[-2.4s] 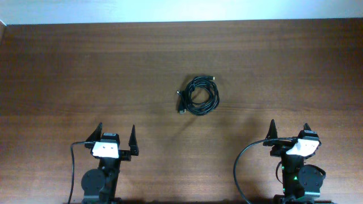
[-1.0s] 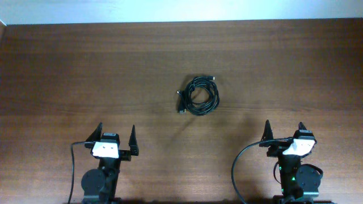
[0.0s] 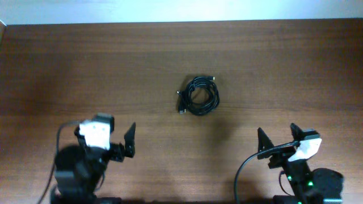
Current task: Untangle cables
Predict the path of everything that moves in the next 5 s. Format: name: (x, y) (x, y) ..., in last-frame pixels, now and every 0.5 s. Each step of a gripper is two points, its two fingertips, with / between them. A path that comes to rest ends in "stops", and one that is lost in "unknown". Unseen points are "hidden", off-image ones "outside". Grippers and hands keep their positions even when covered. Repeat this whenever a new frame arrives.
black cable with large plugs: (199, 95) (199, 95) (199, 95) (199, 95) (199, 95) (199, 95) (201, 93) (205, 89) (211, 68) (200, 53) (202, 82)
thin black cable: (200, 96) (200, 96) (200, 96) (200, 96) (200, 96) (200, 96) (201, 94) (206, 90) (212, 70) (200, 56) (201, 105)
short thin black cable: (199, 96) (199, 96) (199, 96) (199, 96) (199, 96) (199, 96) (201, 95) (206, 91) (212, 71) (200, 57) (201, 107)
robot's left gripper: (101, 116)/(134, 123) (126, 84)/(155, 93) (157, 65)/(185, 67) (173, 83)/(199, 81) (186, 87)/(211, 84) (189, 86)/(207, 84) (188, 88)/(205, 87) (197, 87)/(197, 87) (204, 67)/(204, 67) (186, 40)/(186, 40) (172, 39)/(195, 41)
robot's right gripper: (261, 129)/(291, 125) (256, 122)/(283, 123) (266, 116)/(292, 116) (270, 124)/(299, 124) (272, 124)/(302, 124) (272, 125)/(301, 126) (272, 125)/(301, 126) (272, 125)/(301, 126) (272, 125)/(301, 126) (271, 123)/(299, 124) (271, 122)/(298, 123)

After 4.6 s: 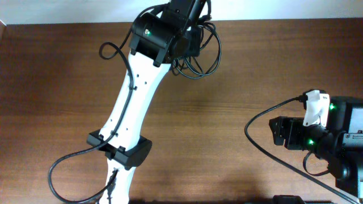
black cable with large plugs: (197, 50) (203, 91) (196, 91) (188, 103) (186, 104) (186, 104) (186, 104) (185, 93) (128, 113) (148, 92) (167, 72)
thin black cable: (196, 53) (202, 118) (194, 110) (188, 113) (188, 115) (188, 115) (188, 115) (185, 105) (130, 131) (155, 118) (178, 105)
short thin black cable: (196, 54) (202, 120) (194, 111) (189, 114) (189, 116) (189, 116) (189, 116) (186, 106) (127, 135) (147, 125) (168, 112)
robot's left gripper: (185, 41)/(185, 41) (172, 40)/(196, 42) (171, 46)/(193, 49) (148, 26)/(178, 32) (176, 54)/(207, 61) (175, 70)/(199, 88) (166, 80)/(185, 94) (178, 77)/(178, 77) (92, 74)/(92, 74) (151, 49)/(151, 49) (156, 40)/(156, 40)
robot's right gripper: (271, 122)/(298, 123) (271, 122)/(298, 123) (271, 123)/(298, 124) (271, 123)/(298, 124) (271, 123)/(298, 124) (271, 124)/(298, 125) (271, 124)/(298, 125) (271, 124)/(298, 125) (271, 124)/(298, 125) (264, 116)/(289, 114) (218, 134)/(236, 118)

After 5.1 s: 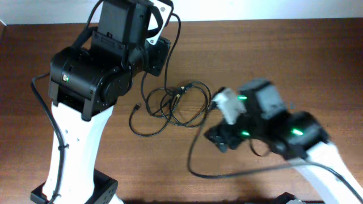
black cable with large plugs: (167, 70) (161, 68) (159, 70) (158, 69) (174, 64) (221, 61) (260, 65) (281, 71) (277, 88) (278, 86) (306, 96)
robot's left gripper: (155, 39)/(155, 39) (149, 38)/(149, 38) (145, 42)/(145, 42) (144, 40)/(144, 40) (156, 29)/(156, 29) (230, 10)/(230, 10) (264, 16)/(264, 16) (300, 51)/(300, 51) (270, 51)/(293, 68) (226, 10)/(258, 26) outside/(171, 7)
robot's right gripper: (207, 135)/(225, 118) (185, 128)/(198, 111) (184, 132)/(194, 115) (185, 127)/(195, 110) (223, 80)/(246, 65) (283, 94)/(319, 86) (295, 103)/(333, 98) (300, 102)/(340, 100) (302, 105)/(342, 102) (301, 104)/(341, 102) (278, 66)/(311, 68)

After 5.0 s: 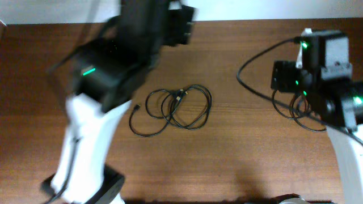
black cable with large plugs: (306, 96) (306, 96) (306, 96) (306, 96) (306, 96) (306, 96) (306, 96) (311, 90) (320, 77) (331, 57) (329, 56)
robot's left gripper: outside/(180, 9) outside (52, 41)/(105, 34) (56, 51)/(106, 47) (57, 54)/(106, 48) (57, 55)/(106, 48) (56, 51)/(106, 42) (56, 53)/(106, 46) (55, 53)/(105, 45) (55, 56)/(104, 48) (64, 49)/(112, 43)
robot's right gripper: (278, 69)/(311, 70) (279, 54)/(311, 60) outside (348, 75)/outside (333, 78)/(351, 98) (335, 75)/(352, 95) (330, 80)/(345, 98) (330, 97)/(332, 98) outside outside (332, 46)/(349, 57)

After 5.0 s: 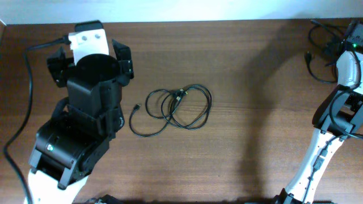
black cable with large plugs: (329, 56) (329, 56) (329, 56) (329, 56) (329, 56) (329, 56) (330, 53) (331, 50) stops
robot's right gripper: (330, 46)/(351, 59) (356, 27)/outside (339, 57)/(349, 81) (326, 97)/(326, 97) (337, 92)/(337, 92) (337, 89)/(337, 89) (333, 87)/(333, 87) (340, 72)/(340, 72) (338, 78)/(338, 78) outside (254, 43)/(254, 43)

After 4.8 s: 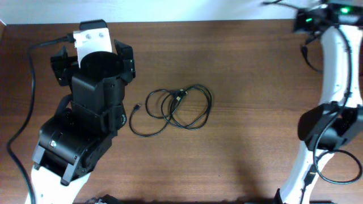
thin black cable: (178, 107) (178, 107) (178, 107) (178, 107) (176, 108) (173, 109) (173, 109) (173, 109) (183, 100) (201, 69) (262, 41)
short thin black cable: (170, 113) (170, 113) (170, 113) (170, 113) (168, 114) (166, 114) (166, 114) (166, 114) (169, 112) (178, 102) (187, 90)
robot's left gripper: (67, 49)/(114, 43) (68, 53)/(114, 48) (68, 53)/(114, 49) (68, 54)/(114, 50) (68, 55)/(114, 51) stops
robot's right gripper: (292, 23)/(292, 23) (231, 66)/(231, 66) (208, 79)/(215, 63) (201, 76)/(212, 66) (204, 97)/(215, 89) (193, 102)/(203, 92) (195, 98)/(204, 90) (194, 97)/(204, 90) (203, 99)/(203, 99) (219, 23)/(219, 23) outside

